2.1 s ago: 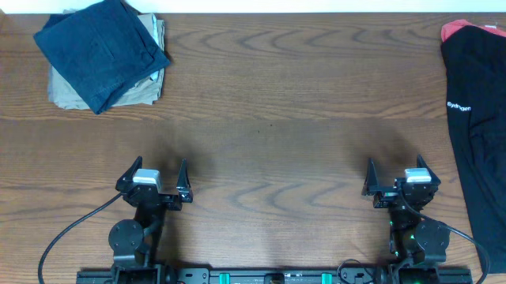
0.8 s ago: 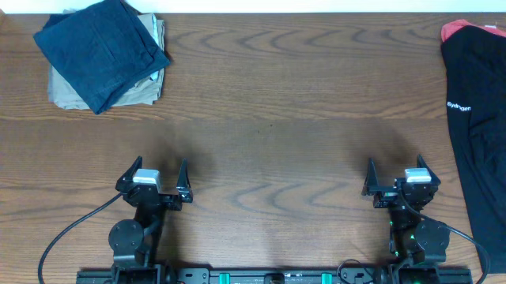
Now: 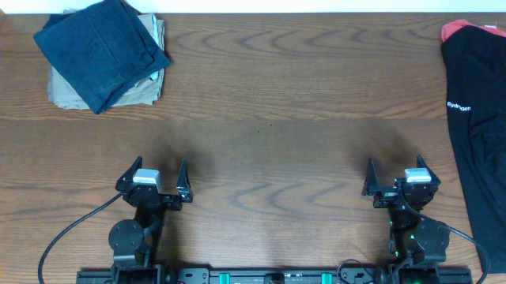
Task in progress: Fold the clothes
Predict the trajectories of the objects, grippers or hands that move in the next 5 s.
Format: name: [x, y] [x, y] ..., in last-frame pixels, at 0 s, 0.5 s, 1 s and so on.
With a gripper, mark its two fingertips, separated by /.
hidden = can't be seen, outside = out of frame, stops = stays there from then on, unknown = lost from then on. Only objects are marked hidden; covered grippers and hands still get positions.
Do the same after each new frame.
robot's right gripper: [371, 159]/[416, 157] [354, 164]/[393, 154] [343, 177]/[365, 157] [375, 134]/[413, 128] [437, 70]/[480, 91] [490, 94]/outside [491, 123]/outside [485, 132]/[499, 142] [492, 136]/[492, 136] [483, 130]/[500, 143] [487, 133]/[500, 144]

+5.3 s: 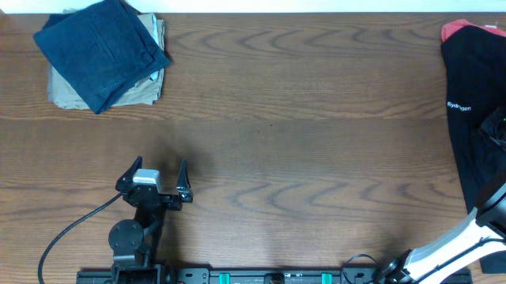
black t-shirt: [481, 134] [481, 134] [481, 134] [481, 134] [481, 132] [468, 133] [375, 137] [309, 138] [291, 137] stops
robot's right gripper: [487, 132]/[499, 143] [485, 134]/[497, 144] [485, 133]/[498, 144] [489, 139]/[490, 140] [496, 134]/[496, 134] [456, 73]/[456, 73] [288, 80]/[288, 80] [238, 128]/[252, 121] [321, 121]/[359, 124] [358, 126]/[397, 139] [335, 169]/[361, 177]

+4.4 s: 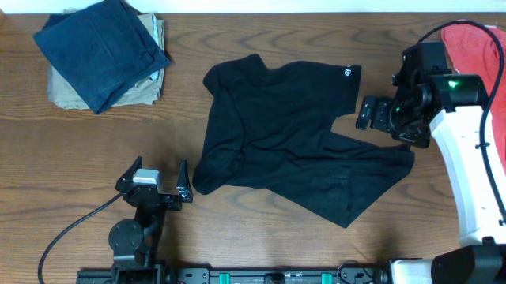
robot's left gripper: [142, 157]/[184, 161] [142, 157]/[184, 161] [142, 157]/[184, 161] [142, 157]/[184, 161] [142, 157]/[184, 161] [142, 157]/[184, 161] [142, 157]/[184, 161] [142, 157]/[184, 161] [156, 156]/[196, 164] [169, 147]/[207, 163] [199, 140]/[236, 151]
robot's right gripper: [359, 123]/[399, 136] [337, 166]/[364, 174] [336, 174]/[354, 180] [335, 170]/[354, 177] [334, 167]/[353, 174] [339, 174]/[348, 177] [345, 178]/[345, 178] [357, 168]/[357, 168] [359, 174]/[359, 174] stops

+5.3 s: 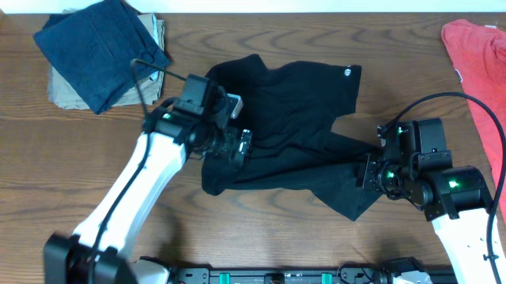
black t-shirt: [287, 134] [287, 134] [287, 134] [287, 134] [287, 134] [287, 134] [286, 139] [289, 167] [290, 151] [310, 70] [316, 56]
robot's left gripper: [219, 137]/[253, 148] [223, 150]/[256, 152] [229, 152]/[264, 157] [233, 156]/[252, 159] [239, 157]/[245, 158] [239, 149]/[240, 150] [212, 146]/[213, 146] [121, 161]/[122, 161] [166, 73]/[168, 73] outside [208, 39]/[209, 39]
robot's right gripper: [358, 172]/[358, 172] [358, 172]/[358, 172] [358, 171]/[358, 171] [358, 172]/[358, 172] [358, 172]/[358, 172] [359, 172]/[359, 172] [376, 160]/[376, 160] [452, 143]/[452, 143] [437, 52]/[437, 52] outside [445, 56]/[445, 56]

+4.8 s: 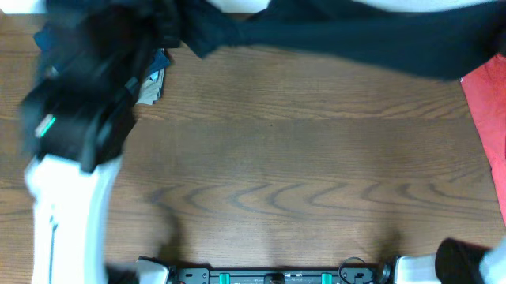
black t-shirt: [340, 30] [305, 75] [305, 94] [302, 114] [302, 125] [303, 138] [304, 134] stops
robot's left gripper: outside [219, 98]/[220, 99] [215, 124]/[216, 124] [231, 175]/[232, 175] [213, 177]/[214, 177] [215, 189]/[217, 189] [220, 152]/[221, 152] [223, 129]/[224, 129] [237, 117]/[238, 117] [221, 110]/[223, 110] [204, 117]/[227, 116]
robot's right gripper: outside [415, 103]/[415, 103] [414, 141]/[414, 141] [435, 169]/[435, 169] [439, 176]/[439, 176] [443, 180]/[443, 180] [439, 182]/[439, 182] [430, 181]/[430, 181] [435, 167]/[435, 167] [428, 168]/[428, 168] [422, 151]/[441, 177]

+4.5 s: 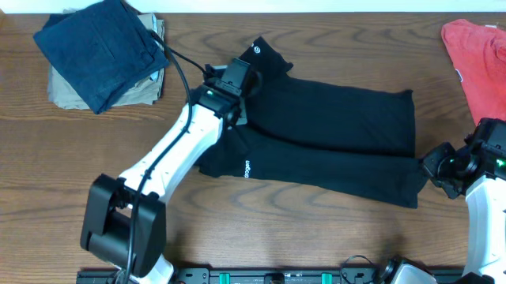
black t-shirt: [302, 132] [302, 132] [302, 132] [302, 132] [302, 132] [302, 132] [302, 132] [302, 132] [291, 133] [283, 136] [277, 140]
robot's left gripper: [221, 110]/[223, 110] [204, 117]/[227, 116] [228, 143]/[257, 142] [242, 158]/[261, 155] [255, 146]/[261, 145] [264, 125]/[269, 125] [255, 129]/[270, 129] [245, 127]/[254, 127] [215, 135]/[222, 133] [201, 151]/[201, 150] [186, 161]/[187, 161]
robot's right gripper: [428, 168]/[428, 168] [422, 151]/[441, 177] [412, 151]/[442, 178] [404, 150]/[435, 175] [404, 150]/[435, 175] [404, 151]/[435, 175] [404, 151]/[435, 176] [410, 156]/[429, 170] [382, 173]/[392, 180] [373, 178]/[383, 187] [378, 180]/[385, 187]

